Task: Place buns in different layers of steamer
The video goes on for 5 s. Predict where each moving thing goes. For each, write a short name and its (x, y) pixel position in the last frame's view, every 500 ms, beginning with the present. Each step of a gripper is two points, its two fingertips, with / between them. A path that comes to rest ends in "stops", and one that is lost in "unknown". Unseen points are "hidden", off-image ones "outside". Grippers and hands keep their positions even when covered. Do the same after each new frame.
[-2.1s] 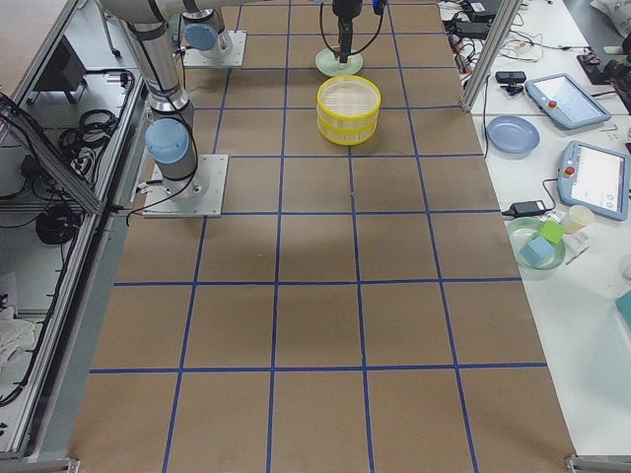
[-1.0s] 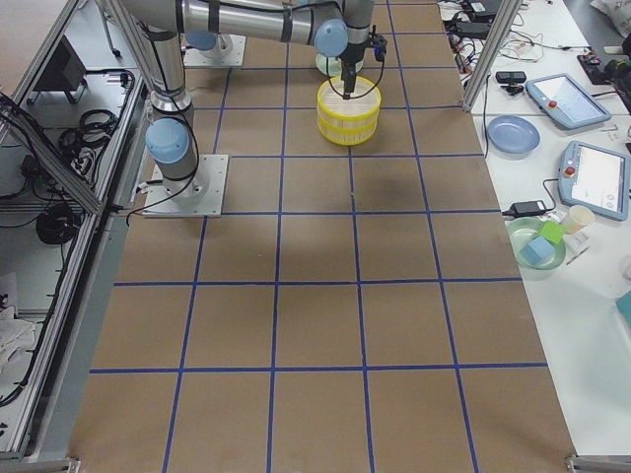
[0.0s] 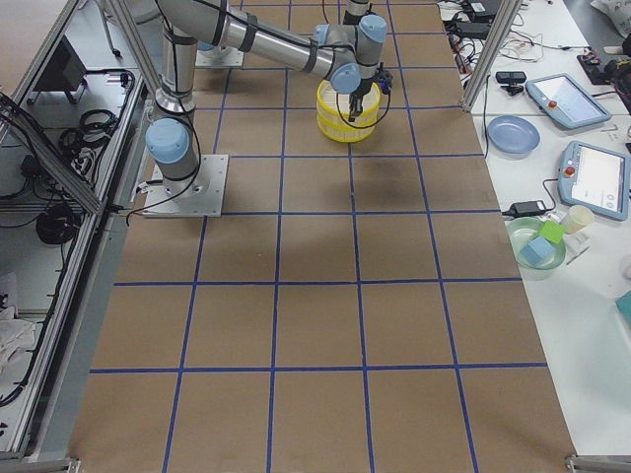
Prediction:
yellow upper steamer layer: (348, 102) (354, 105) (356, 118) (356, 136) (357, 155) (356, 158) (356, 153) (355, 129) (353, 105) (351, 97) (350, 99)
robot's left gripper: (343, 49)/(346, 60) (343, 57)/(345, 68) (347, 61)/(348, 64) (357, 58)/(357, 60) (354, 83)/(355, 84) (350, 100)/(351, 102) (349, 88)/(356, 99) (361, 57)/(365, 70) (351, 35)/(354, 47) (337, 42)/(339, 53) (335, 48)/(337, 59)
robot's right gripper: (351, 118)/(351, 122) (356, 121)/(356, 122) (361, 143)/(362, 145) (363, 173)/(363, 175) (362, 178)/(363, 180) (362, 178)/(362, 180) (361, 176)/(361, 178) (362, 158)/(362, 160) (357, 125)/(357, 127) (351, 116)/(351, 117) (350, 120)/(350, 121)

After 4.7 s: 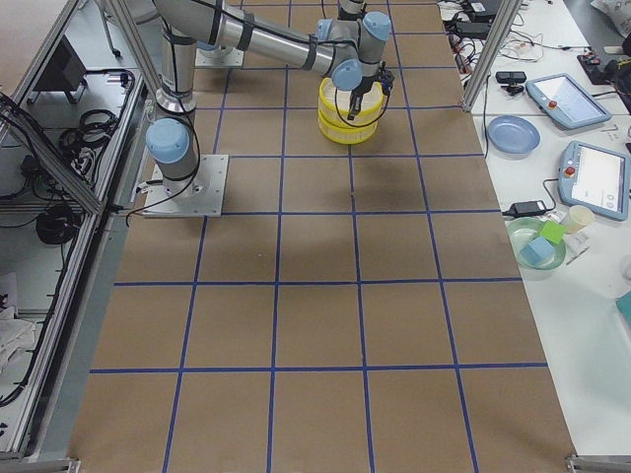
brown bun: hidden hidden hidden hidden (350, 60) (349, 72) (347, 91) stops
robot's left gripper: (335, 46)/(337, 57) (336, 53)/(337, 58) (340, 51)/(340, 53) (349, 33)/(349, 35) (349, 46)/(350, 47) (344, 78)/(345, 79) (341, 89)/(344, 93) (343, 74)/(351, 85) (355, 37)/(360, 47) outside/(356, 9) outside
robot's right gripper: (350, 118)/(350, 119) (350, 121)/(350, 122) (351, 115)/(351, 124) (353, 80)/(353, 97) (346, 49)/(346, 67) (344, 47)/(345, 65) (341, 52)/(341, 70) stops

